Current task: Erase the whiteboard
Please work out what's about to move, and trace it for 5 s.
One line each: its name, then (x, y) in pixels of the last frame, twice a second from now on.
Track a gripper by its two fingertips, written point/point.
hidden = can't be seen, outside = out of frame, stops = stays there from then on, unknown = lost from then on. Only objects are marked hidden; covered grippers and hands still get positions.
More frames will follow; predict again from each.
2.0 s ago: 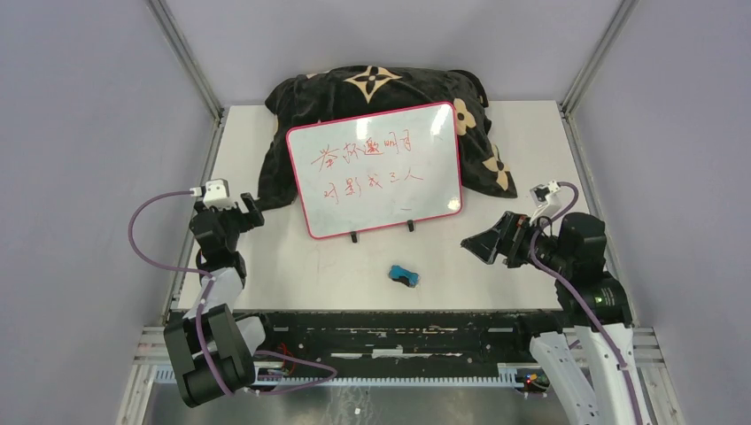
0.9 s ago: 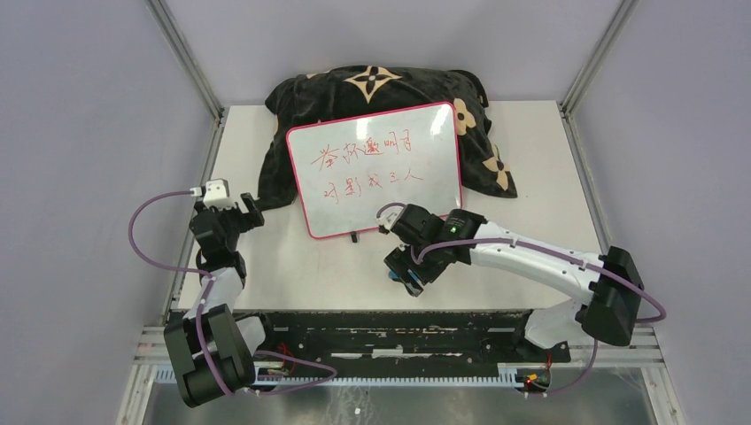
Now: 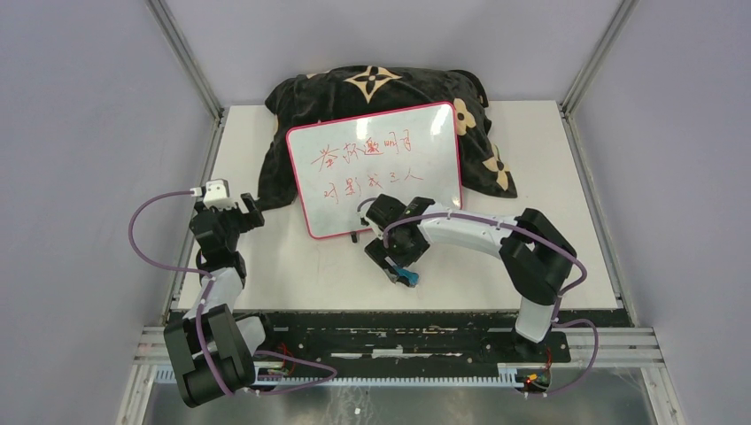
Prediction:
blue eraser: (404, 276) (405, 276) (408, 273) (414, 266) (409, 245) (406, 245) (404, 245) (404, 245) (404, 245) (402, 241) hidden
robot's left gripper: (228, 205)/(257, 200) (228, 205)/(257, 200) (228, 205)/(257, 200) (243, 196)/(267, 195) (255, 151)/(272, 155) (268, 145)/(277, 151) (281, 143)/(286, 150) (295, 139)/(299, 145) (302, 141)/(303, 144) stops
robot's right gripper: (392, 279)/(412, 261) (398, 278)/(411, 266) (407, 279)/(413, 275) (409, 266)/(416, 263) (406, 250)/(413, 247) (405, 252)/(412, 249) (403, 252)/(409, 249) (403, 252)/(409, 249) (403, 252)/(409, 249) (401, 247)/(408, 243) (394, 180)/(401, 178)

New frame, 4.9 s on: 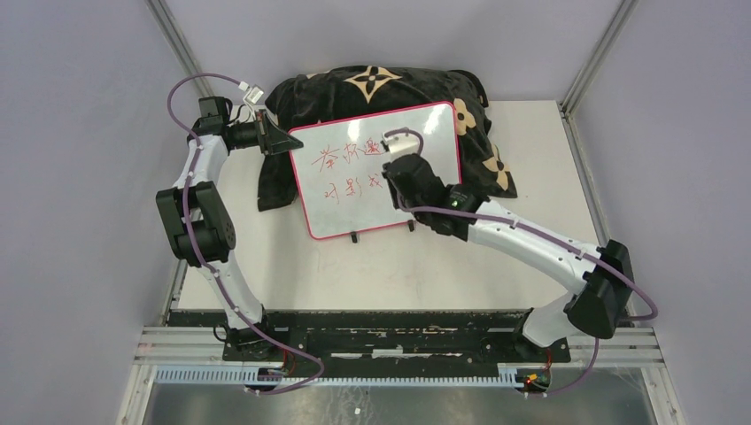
robot's right gripper: (394, 185)/(401, 183) (437, 131)/(445, 130) (422, 124)/(429, 122) (398, 132)/(405, 130) (317, 160)/(323, 157) (320, 162)/(327, 159) (404, 126)/(410, 124) (417, 127)/(424, 125) (347, 160)/(353, 156) (353, 153)/(359, 149) (418, 118)/(425, 116)

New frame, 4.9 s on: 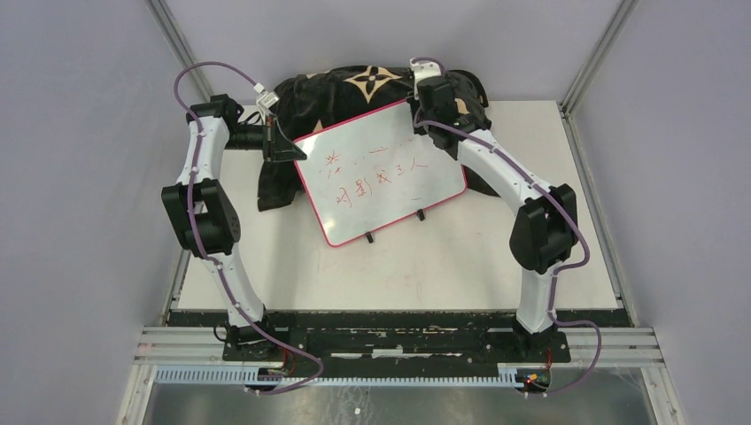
robot's right gripper: (416, 119)/(423, 117) (384, 130)/(390, 127) (316, 175)/(322, 171) (349, 158)/(355, 154) (426, 127)/(433, 126) (393, 143)/(399, 140) (320, 173)/(326, 169) (313, 187)/(318, 183) (353, 167)/(359, 163) (391, 149)/(397, 147) (327, 166)/(332, 162)

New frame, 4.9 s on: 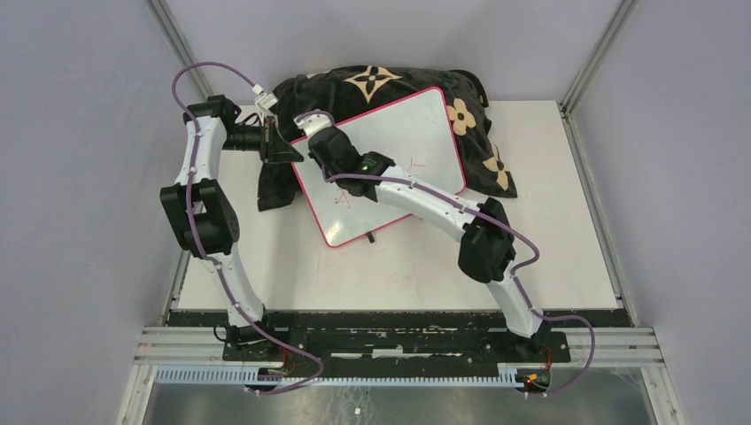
robot's right gripper: (331, 163)/(337, 159) (329, 163)/(335, 159) (370, 133)/(377, 131) (316, 182)/(321, 178) (354, 171)/(360, 168) (427, 161)/(434, 159) (392, 176)/(398, 173) (332, 209)/(337, 206) (407, 162)/(413, 160) (430, 157)/(436, 156) (364, 171)/(370, 169)

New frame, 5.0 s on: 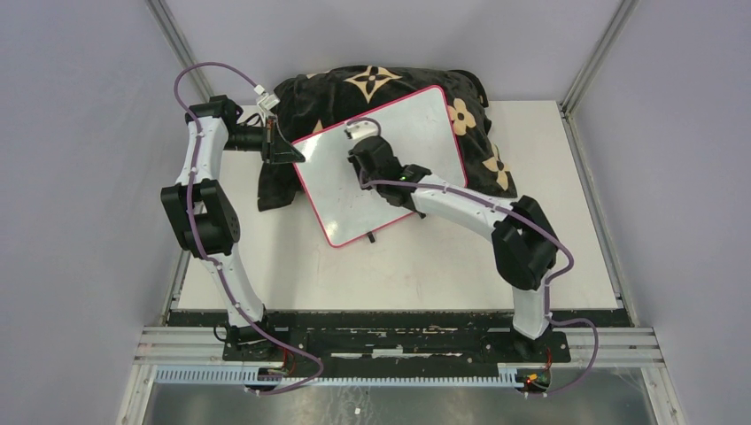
robot's left gripper: (306, 157)/(306, 158) (304, 158)/(305, 159) (305, 158)/(305, 159) (307, 158)/(308, 159) (304, 158)/(304, 159) (304, 158)/(304, 159) (309, 159)/(309, 159) (309, 159)/(309, 160) (306, 154)/(309, 160) (279, 151)/(292, 162) (264, 206)/(289, 212)
robot's right gripper: (360, 172)/(366, 170) (327, 193)/(333, 190) (340, 193)/(346, 190) (397, 170)/(403, 168) (355, 201)/(361, 198) (330, 214)/(335, 210) (383, 190)/(389, 187) (431, 179)/(437, 178) (434, 173)/(441, 172) (452, 179)/(459, 178) (464, 242)/(471, 241)

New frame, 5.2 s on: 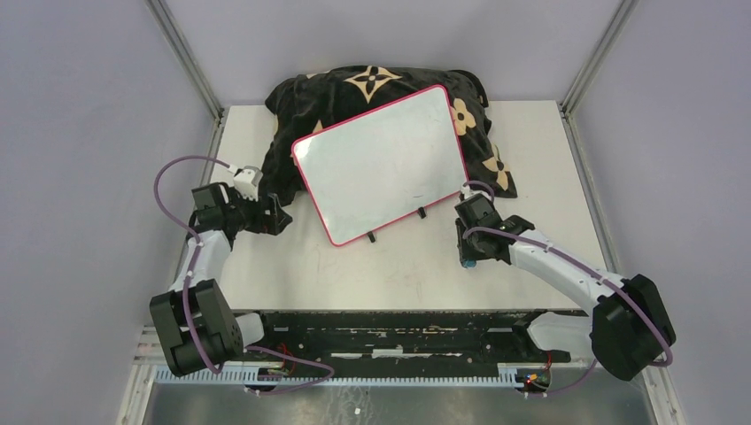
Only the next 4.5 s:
robot's left gripper: (266, 212)/(291, 217) (265, 210)/(290, 217) (260, 212)/(286, 216) (259, 210)/(285, 214) (264, 209)/(289, 215) (265, 211)/(290, 217) (265, 211)/(290, 217) (264, 211)/(289, 217) (258, 208)/(285, 206) (278, 203)/(306, 205)
robot's right gripper: (461, 255)/(471, 254) (447, 261)/(478, 258) (483, 199)/(520, 202) (525, 190)/(556, 199) (504, 192)/(536, 197) (497, 196)/(528, 198) stops

